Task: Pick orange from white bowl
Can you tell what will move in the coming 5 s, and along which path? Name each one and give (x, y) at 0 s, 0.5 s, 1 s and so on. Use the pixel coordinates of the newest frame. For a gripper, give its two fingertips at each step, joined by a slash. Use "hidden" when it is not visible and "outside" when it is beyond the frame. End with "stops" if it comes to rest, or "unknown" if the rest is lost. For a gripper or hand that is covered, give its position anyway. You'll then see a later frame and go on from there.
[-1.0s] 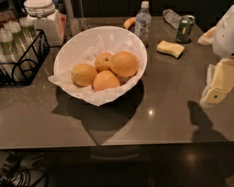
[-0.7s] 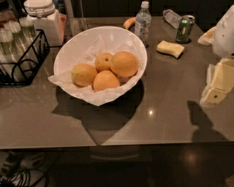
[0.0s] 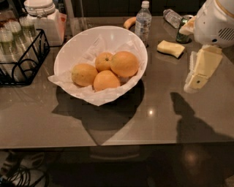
robot gripper: (181, 31)/(189, 90) (156, 30)/(166, 82) (143, 31)/(154, 79) (131, 31)/(143, 76) (117, 28)/(128, 71) (116, 32)/(127, 71) (115, 36)/(122, 71) (115, 44)/(121, 71) (118, 45)/(124, 76) (120, 47)/(125, 77) (120, 49)/(125, 78)

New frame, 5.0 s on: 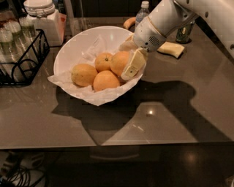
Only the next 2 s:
large orange: (124, 64) (124, 64) (124, 64) (124, 60) (130, 54)
robot gripper: (120, 49)/(125, 78) (120, 52)/(123, 76) (121, 53)/(123, 75) (121, 48)/(124, 74) (125, 41)/(131, 71)

